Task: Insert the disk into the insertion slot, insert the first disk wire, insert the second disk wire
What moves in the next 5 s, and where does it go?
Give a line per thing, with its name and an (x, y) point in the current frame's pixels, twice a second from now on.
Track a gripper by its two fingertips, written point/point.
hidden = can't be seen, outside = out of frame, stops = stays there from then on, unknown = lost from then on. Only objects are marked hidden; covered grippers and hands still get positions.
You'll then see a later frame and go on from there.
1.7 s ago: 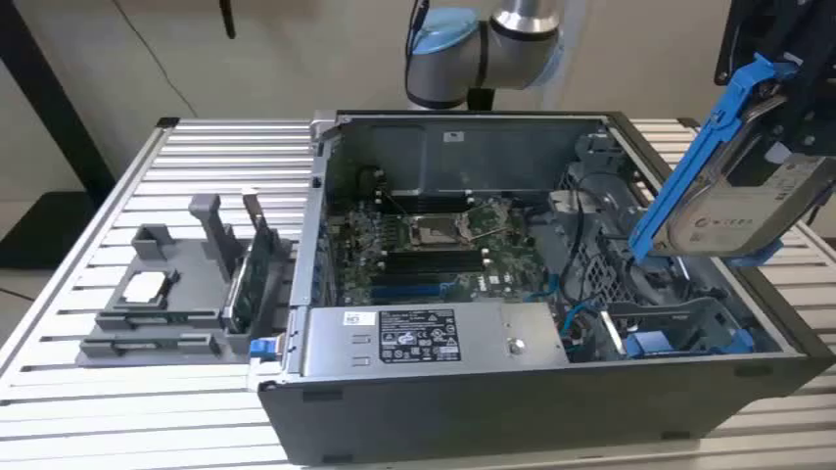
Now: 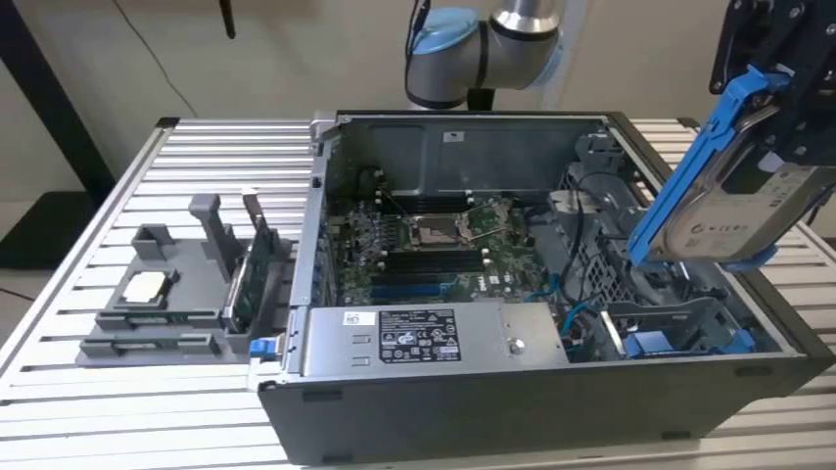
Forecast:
hard disk in blue caddy: (754, 181) (750, 187) (746, 192) (743, 197) (740, 202) (737, 207) (734, 213) (728, 222) (723, 231) (718, 240) (719, 254)
gripper: (714, 171)/(734, 191) (711, 176)/(730, 196) (707, 181)/(727, 201) (703, 187)/(722, 208) (700, 193)/(718, 213) (698, 196)/(716, 217) (695, 200)/(713, 220) (690, 208)/(707, 228) (685, 216)/(701, 237) (683, 225)/(699, 246) (687, 237)/(704, 258)

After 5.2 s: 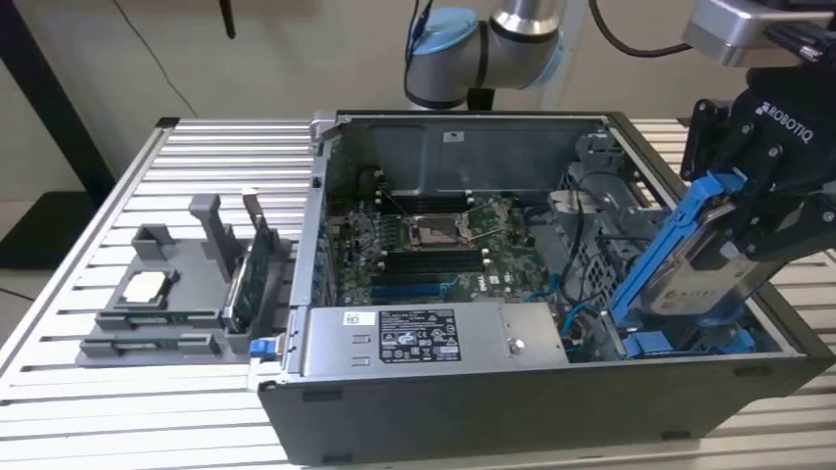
hard disk in blue caddy: (718, 260) (711, 275) (702, 289) (691, 300) (679, 311) (668, 322) (658, 330) stops
gripper: (686, 243)/(703, 265) (684, 256)/(700, 277) (676, 268)/(691, 290) (671, 274)/(685, 296) (669, 275)/(683, 296) (668, 273)/(684, 298) (667, 270)/(686, 300) (669, 267)/(689, 296) (672, 263)/(692, 292) stops

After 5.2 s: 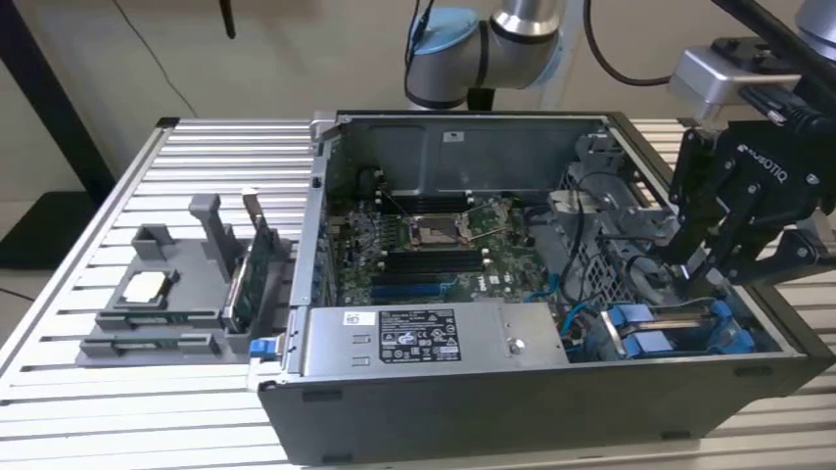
gripper: (673, 261)/(693, 290) (671, 258)/(691, 287) (669, 253)/(688, 282) (664, 245)/(683, 273) (661, 237)/(679, 264) (657, 231)/(675, 257) stops

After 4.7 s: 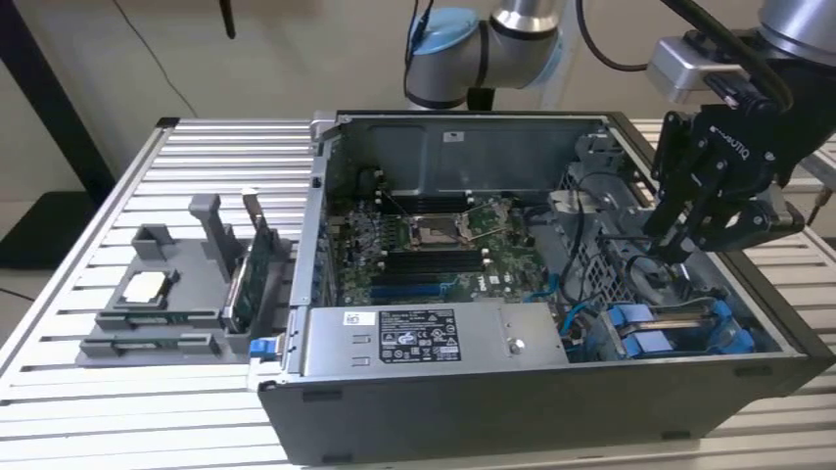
gripper: (653, 233)/(669, 259) (656, 236)/(667, 254) (656, 235)/(667, 253) (658, 241)/(663, 249) (658, 241)/(663, 249) (659, 242)/(663, 250) (661, 246)/(666, 254) (664, 251)/(669, 259) (668, 256)/(673, 264) (671, 261)/(676, 269) (672, 265)/(678, 273)

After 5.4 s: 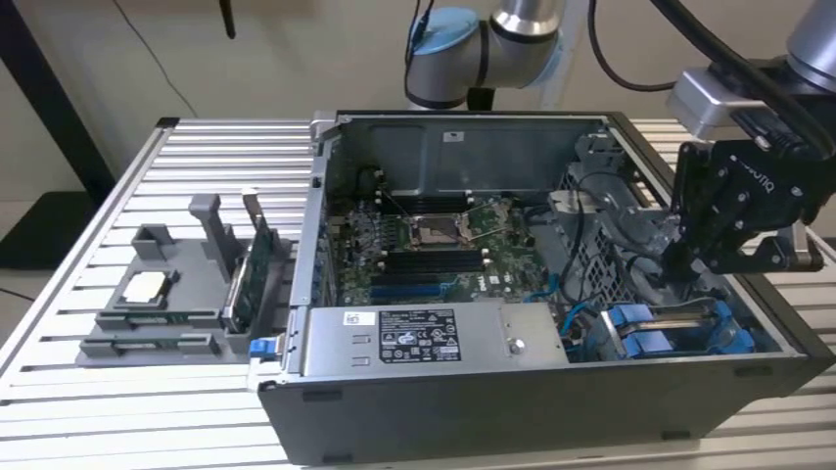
gripper: (673, 268)/(678, 276) (674, 272)/(679, 280) (673, 276)/(678, 285) (672, 280)/(678, 288) (672, 280)/(678, 288) (673, 280)/(678, 289) (675, 281)/(680, 290) (680, 283)/(685, 291) (685, 284)/(690, 293) stops

